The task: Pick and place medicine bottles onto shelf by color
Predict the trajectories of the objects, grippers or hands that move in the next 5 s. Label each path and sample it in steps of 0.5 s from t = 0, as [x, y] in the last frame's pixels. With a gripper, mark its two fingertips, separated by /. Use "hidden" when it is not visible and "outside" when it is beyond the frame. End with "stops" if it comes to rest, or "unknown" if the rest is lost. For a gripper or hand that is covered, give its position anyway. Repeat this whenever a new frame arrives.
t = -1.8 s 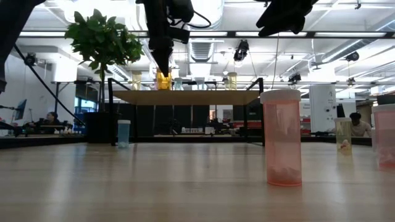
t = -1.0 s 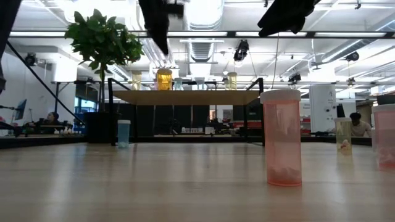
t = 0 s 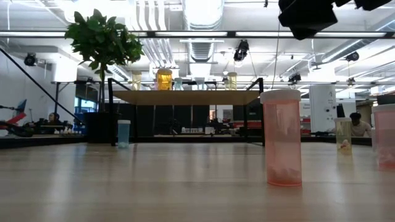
pink pill bottle: [282, 138] [282, 138] [282, 138] [282, 138] [282, 138] [280, 133] [265, 116] [228, 78] [200, 54] [204, 77] [202, 84]
robot's right gripper: outside/[289, 23] [338, 54]/[278, 67] [311, 77]/[265, 85] [306, 91]/[267, 100] [303, 94]/[270, 101] [297, 96]/[276, 100] [272, 63]/[259, 71] [208, 14]/[209, 21] [201, 47]/[204, 49] [204, 66]/[207, 67] [200, 74]/[205, 75]

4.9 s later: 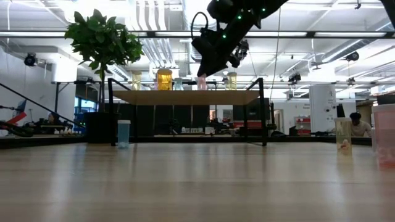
robot's left gripper: outside outside outside outside outside [50, 45]/outside outside outside outside outside outside
robot's right gripper: [200, 75]/[204, 75] [199, 72]/[206, 74] [204, 44]/[211, 48] [223, 9]/[224, 18] [242, 10]/[235, 22] [247, 32]/[240, 41] [242, 56]/[236, 62] [237, 51]/[231, 58] [234, 50]/[229, 57] [234, 50]/[229, 57] [238, 54]/[233, 60]

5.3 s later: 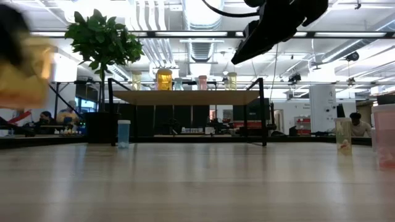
large amber pill bottle: [20, 67] [128, 39] [175, 40] [182, 59] [189, 78] stops
robot's left gripper: [26, 68]/[16, 55] [145, 24]/[147, 13] [181, 57]/[187, 54] [184, 76]/[191, 75] [185, 79]/[193, 79] [187, 79]/[196, 78] [188, 72]/[198, 71] [189, 47]/[197, 43] [190, 73]/[194, 74] [206, 37]/[209, 35] outside
robot's right gripper: [243, 56]/[237, 61] [263, 48]/[254, 54] [263, 34]/[255, 41] stops

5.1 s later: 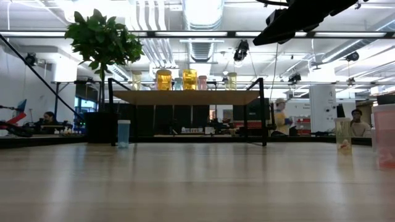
pink pill bottle: [389, 137] [389, 137] [389, 137] [389, 137] [389, 137] [389, 137] [385, 130] [294, 66] [215, 25] [213, 57] [213, 66]
robot's right gripper: [265, 36]/[257, 42] [265, 35]/[256, 42] [289, 20]/[277, 34] [361, 48]/[334, 65] outside/[380, 105] outside/[375, 118] outside/[379, 114] [294, 48]/[288, 55] [215, 14]/[215, 20] [211, 48]/[213, 51] [214, 71]/[216, 72]

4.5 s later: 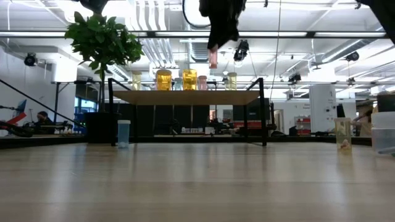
pink pill bottle: [213, 57] [213, 66] [213, 76] [214, 81] stops
small yellow pill bottle: [344, 136] [344, 136] [344, 136] [344, 136] [344, 136] [344, 136] [344, 136] [344, 136] [344, 136] [343, 136] [312, 89]
robot's right gripper: [211, 48]/[213, 51] [214, 71]/[216, 72] [213, 74]/[216, 76] [209, 70]/[215, 74] [212, 22]/[215, 29] [247, 9]/[248, 21] [330, 78]/[340, 77] [330, 112]/[343, 111] [336, 122]/[347, 119] [337, 121]/[343, 120] [314, 86]/[319, 87]

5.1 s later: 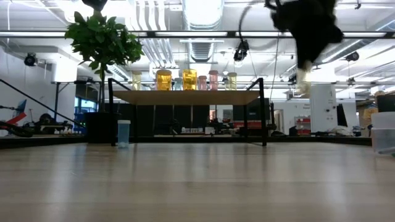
small yellow pill bottle: [304, 78] [278, 72] [252, 66] [240, 72] [238, 81] [239, 84] stops
robot's right gripper: [301, 68]/[305, 70] [269, 38]/[268, 39] [247, 51]/[244, 51] [240, 64]/[238, 65] [238, 73]/[236, 74] [238, 75]/[236, 75] [240, 77]/[238, 78] [239, 74]/[236, 76] [237, 48]/[236, 50] [238, 15]/[235, 20] outside

